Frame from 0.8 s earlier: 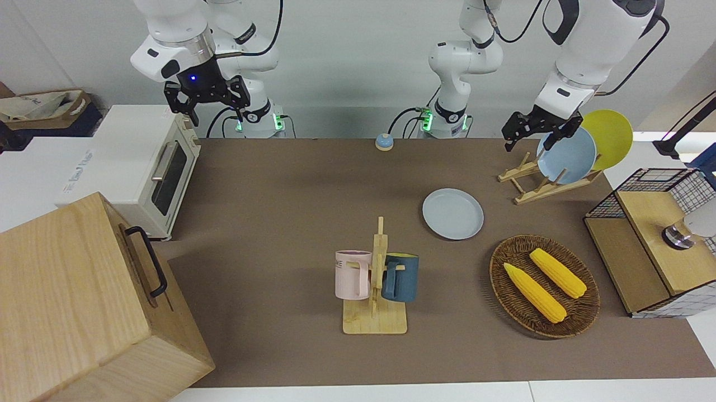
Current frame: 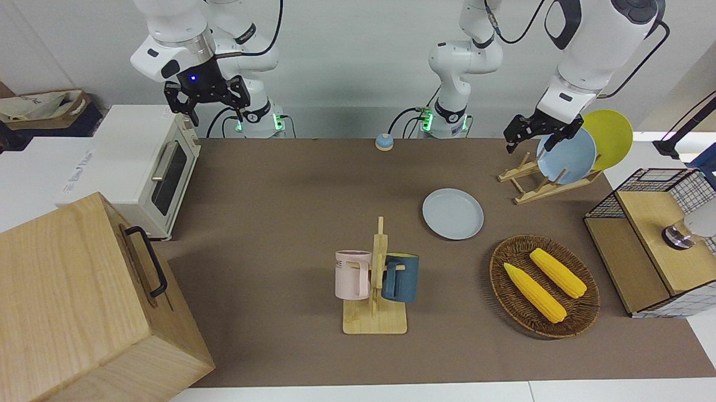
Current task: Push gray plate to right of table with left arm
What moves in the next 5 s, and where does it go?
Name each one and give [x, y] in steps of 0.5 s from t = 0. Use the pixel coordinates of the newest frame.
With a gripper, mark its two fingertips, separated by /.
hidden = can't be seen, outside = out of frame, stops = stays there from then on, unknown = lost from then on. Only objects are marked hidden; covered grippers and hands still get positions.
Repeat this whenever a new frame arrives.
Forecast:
robot's left gripper: [510, 151]/[545, 148] [504, 163]/[537, 159] [492, 181]/[522, 177] [486, 196]/[513, 190] [475, 208]/[499, 202] [473, 212]/[498, 206] [476, 214]/[491, 210] [482, 212]/[484, 212] [483, 212]/[484, 212] [482, 212]/[483, 212] [476, 213]/[477, 213]

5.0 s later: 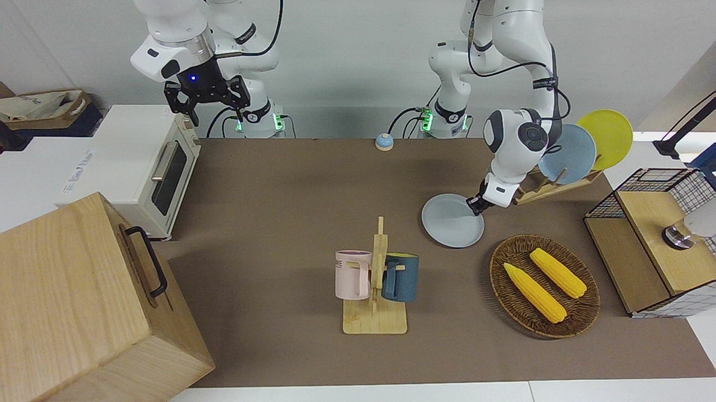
gray plate: [452, 220] [423, 221] [392, 221] [357, 215] [330, 204] [317, 197] stops
robot's left gripper: [476, 213]/[477, 213] [451, 213]/[452, 212] [413, 212]/[414, 211] [378, 204]/[379, 203] [352, 193]/[353, 192] [337, 187]/[338, 187] [332, 189]/[341, 185] [329, 185]/[354, 176] [369, 177]/[398, 168] [442, 166]/[475, 158] [489, 160]/[523, 155]

